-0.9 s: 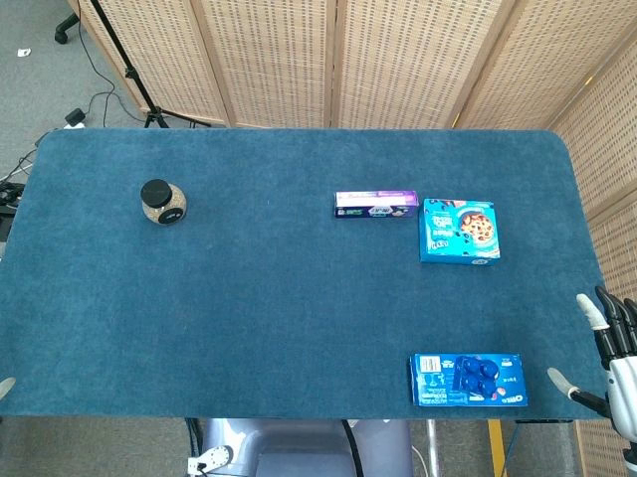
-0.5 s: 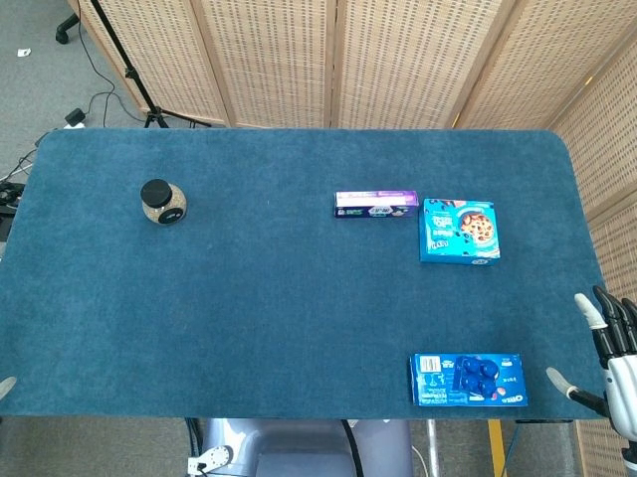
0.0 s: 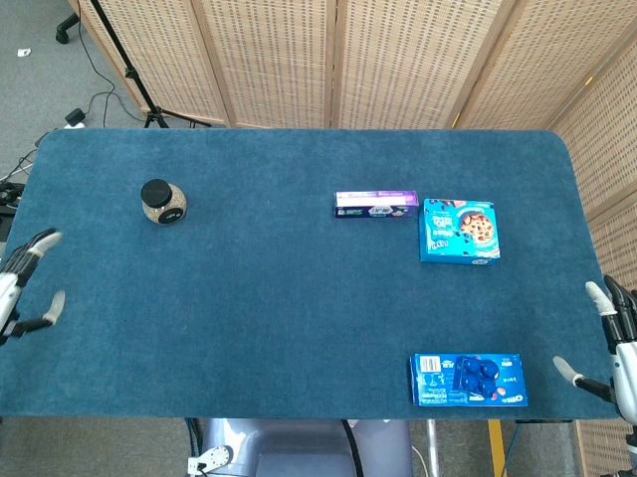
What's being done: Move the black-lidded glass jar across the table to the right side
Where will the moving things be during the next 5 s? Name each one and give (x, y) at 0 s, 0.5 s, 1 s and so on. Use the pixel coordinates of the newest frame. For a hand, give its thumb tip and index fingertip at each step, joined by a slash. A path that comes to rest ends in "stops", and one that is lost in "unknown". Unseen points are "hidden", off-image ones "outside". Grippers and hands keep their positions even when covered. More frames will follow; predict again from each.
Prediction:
black-lidded glass jar: (163, 202) (163, 202) (163, 202) (163, 202) (167, 206) (205, 214) (242, 224) (274, 241) (313, 272) (338, 296) (338, 296)
left robot hand: (62, 293)/(60, 235) (83, 197)/(105, 161) (105, 165)/(121, 138) (142, 179)/(153, 157) (145, 192)/(156, 172) (180, 209)/(195, 188) (214, 222)/(234, 201) (246, 236)/(269, 217) (287, 263)/(312, 245) (310, 281)/(335, 264) (283, 250)/(299, 214)
right robot hand: (555, 359)/(588, 284) (567, 345)/(605, 270) (572, 334)/(611, 261) (574, 329)/(614, 258) (573, 330)/(612, 258) (573, 331)/(613, 259) (574, 331)/(615, 259) (575, 331)/(617, 259) (577, 331)/(619, 259) (577, 331)/(620, 259) (573, 331)/(612, 258)

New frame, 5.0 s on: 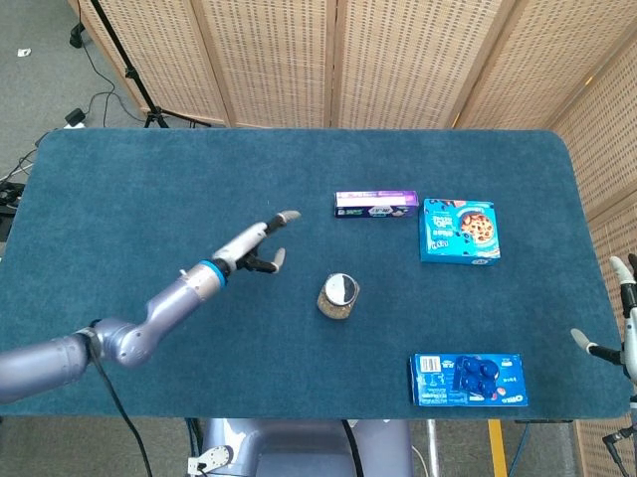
black-lidded glass jar: (338, 296) (338, 296) (338, 296) (338, 296) (338, 296) (338, 296) (338, 296) (348, 296) (379, 294) (422, 295) (449, 300)
left robot hand: (283, 250)/(299, 214) (177, 244)/(170, 165) (99, 287)/(76, 207) (49, 314)/(13, 234) (46, 315)/(8, 234) (45, 314)/(7, 233) (47, 314)/(10, 233) (50, 316)/(15, 235) (56, 318)/(24, 236) (59, 321)/(30, 238) (63, 323)/(37, 240)
right robot hand: (573, 331)/(612, 258) (541, 315)/(554, 238) (438, 308)/(425, 258) (338, 309)/(311, 283) (288, 318)/(253, 300) (276, 306)/(246, 297) (297, 298)/(270, 285) (328, 295)/(308, 278) (359, 292)/(339, 275) (400, 291)/(381, 272) (427, 294)/(409, 274)

